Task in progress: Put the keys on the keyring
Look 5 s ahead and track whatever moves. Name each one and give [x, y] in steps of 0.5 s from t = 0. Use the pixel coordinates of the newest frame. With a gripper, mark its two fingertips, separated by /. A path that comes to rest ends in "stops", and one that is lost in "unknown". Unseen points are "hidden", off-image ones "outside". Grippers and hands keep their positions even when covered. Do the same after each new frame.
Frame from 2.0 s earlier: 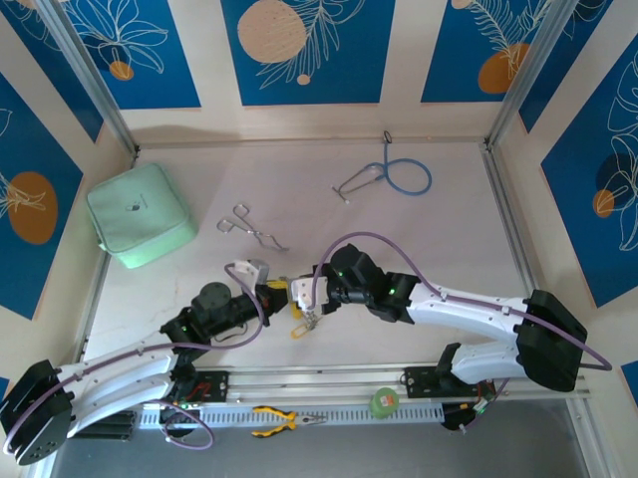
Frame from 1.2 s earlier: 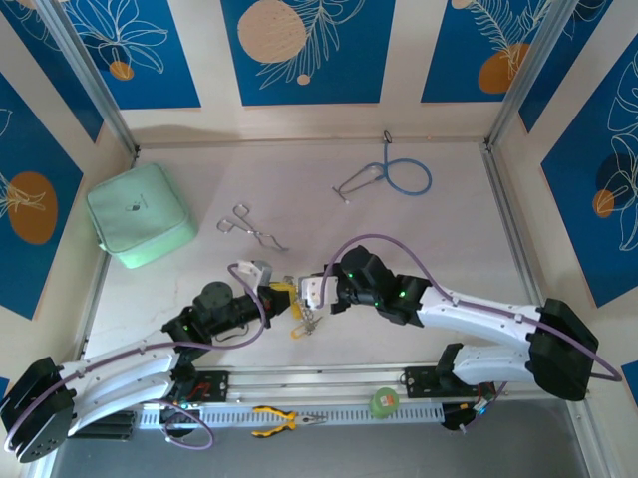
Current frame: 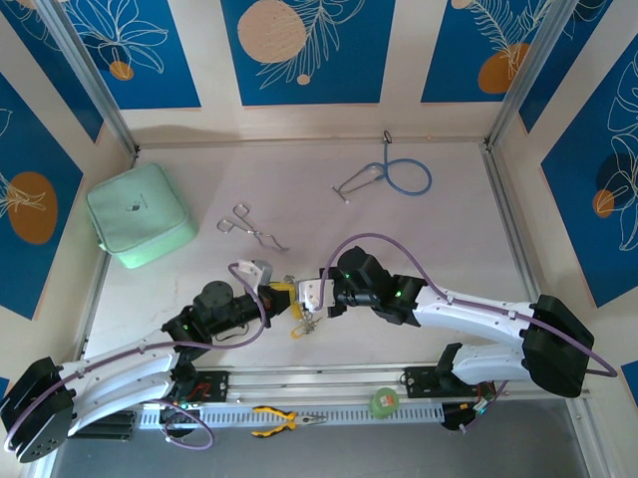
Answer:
key with yellow tag: hidden hidden hidden hidden hidden hidden [311, 286] [322, 281] [329, 285] [314, 296] hidden
robot's right gripper: [305, 289]/[305, 289] [305, 288]/[305, 288] [305, 285]/[305, 285] [304, 292]/[304, 291] [305, 289]/[305, 289] [305, 288]/[305, 288] [303, 293]/[303, 293] [330, 268]/[330, 267] [336, 285]/[336, 284] [312, 296]/[312, 295] [302, 292]/[302, 292]

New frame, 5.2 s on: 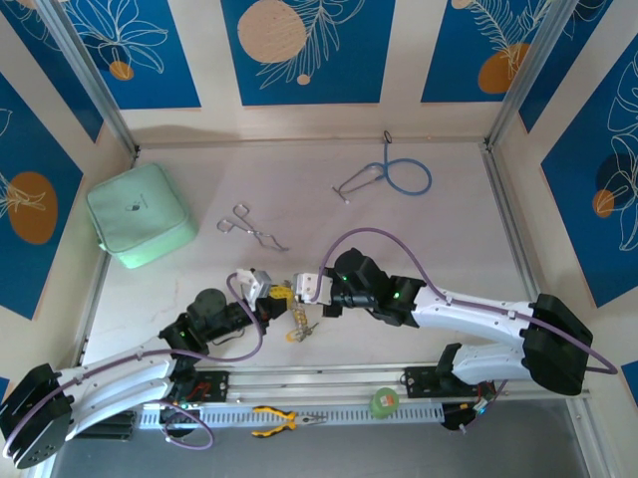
key with yellow tag: hidden hidden hidden hidden hidden hidden hidden [301, 298] [303, 295] [305, 297] [320, 295]
robot's right gripper: [302, 291]/[302, 290] [302, 288]/[302, 287] [304, 289]/[304, 289] [303, 290]/[303, 290] [302, 290]/[302, 290] [300, 291]/[300, 291] [300, 289]/[300, 289] [301, 296]/[301, 296] [301, 292]/[301, 292] [301, 294]/[301, 294] [320, 290]/[320, 290]

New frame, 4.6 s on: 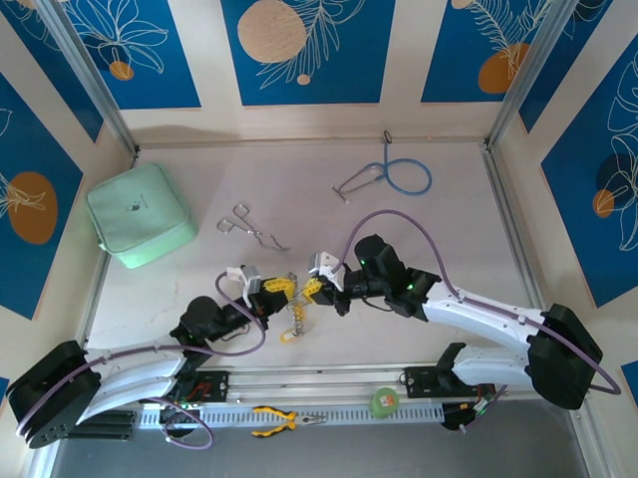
large metal keyring with tags: [296, 305] [295, 306] [297, 307] [296, 303] [294, 303] [285, 306] [284, 304] [285, 302] [285, 297] [290, 263] [292, 267]
key with yellow tag: [306, 298] [324, 294] [328, 310] [328, 310] [328, 310] hidden hidden [328, 310] stops
robot's left gripper: [292, 283]/[292, 283] [290, 284]/[291, 285] [288, 278]/[288, 278] [285, 276]/[286, 277] [281, 277]/[281, 278] [275, 282]/[276, 282] [275, 282]/[276, 282] [275, 279]/[276, 279] [263, 261]/[283, 273] [266, 275]/[278, 286] [288, 283]/[297, 296]
robot's right gripper: [305, 290]/[305, 290] [324, 294]/[325, 293] [333, 306]/[335, 298] [323, 297]/[325, 287] [322, 318]/[325, 307] [311, 323]/[313, 310] [289, 328]/[294, 306] [278, 308]/[283, 301] [288, 293]/[290, 291] [291, 258]/[294, 258] [292, 264]/[295, 263]

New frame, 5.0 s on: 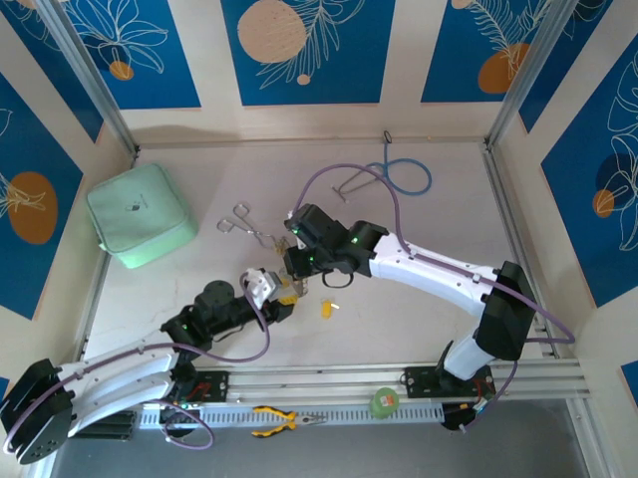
large metal keyring with tags: [292, 267] [290, 271] [292, 268] [289, 266] [287, 264] [285, 264] [287, 271] [298, 286] stops
robot's left gripper: [288, 283]/[296, 296] [292, 285]/[299, 297] [292, 288]/[298, 297] [293, 284]/[299, 292] [293, 281]/[297, 287] [295, 283]/[295, 284] [286, 278]/[287, 279] stops
robot's right gripper: [292, 264]/[295, 263] [290, 267]/[293, 265] [291, 261]/[294, 260] [288, 258]/[290, 257] [287, 259]/[290, 258] [285, 257]/[288, 256] [286, 252]/[294, 250] [294, 253]/[312, 247] [316, 303]/[322, 283] [305, 288]/[304, 274] [296, 281]/[295, 271]

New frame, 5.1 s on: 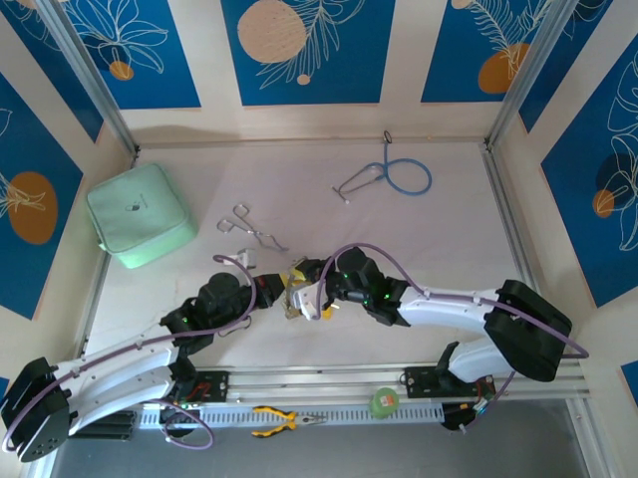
robot's left gripper: [284, 277]/[284, 277] [283, 276]/[284, 276] [284, 275]/[285, 275] [285, 274]/[285, 273] [288, 272]/[289, 272] [291, 273]/[291, 272] [292, 273]/[292, 273] [292, 272]/[293, 272] [292, 270]/[292, 270] [268, 267]/[287, 265] [274, 255]/[289, 267]
robot's right gripper: [296, 280]/[294, 270] [293, 277]/[292, 272] [293, 277]/[291, 272] [293, 276]/[293, 276] [307, 281]/[313, 266] [311, 271]/[318, 278] [302, 270]/[307, 278] [297, 269]/[300, 273] [298, 271]/[299, 271] [306, 270]/[306, 270] [317, 268]/[317, 268]

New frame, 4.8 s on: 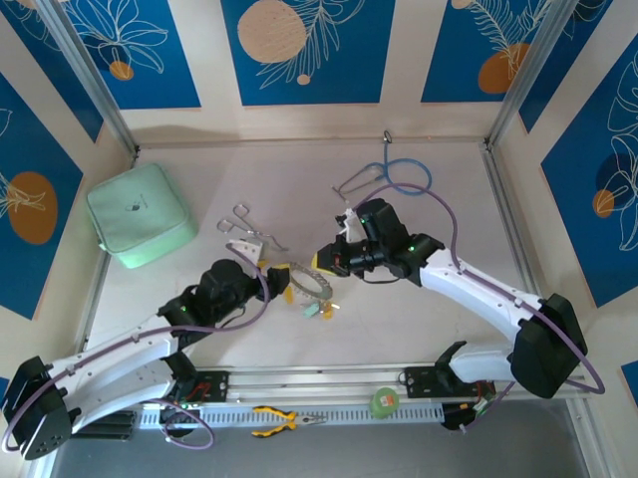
large metal keyring with tags: [308, 283] [310, 290] [311, 297] [309, 298] [303, 292] [290, 270] [270, 271] [274, 284] [284, 284] stops
robot's left gripper: [267, 259]/[287, 266] [284, 254]/[293, 267] [301, 263]/[304, 277] [309, 276]/[309, 279] [302, 272]/[302, 272] [283, 246]/[284, 247] [268, 253]/[269, 252] [276, 267]/[277, 267] [278, 269]/[279, 268] stops
robot's right gripper: [314, 265]/[314, 265] [314, 267]/[315, 267] [313, 269]/[313, 269] [309, 273]/[309, 272] [319, 279]/[324, 267] [316, 281]/[319, 269] [279, 302]/[280, 294] [280, 287]/[283, 279] [286, 279]/[289, 273] [288, 275]/[291, 268] [283, 273]/[286, 266]

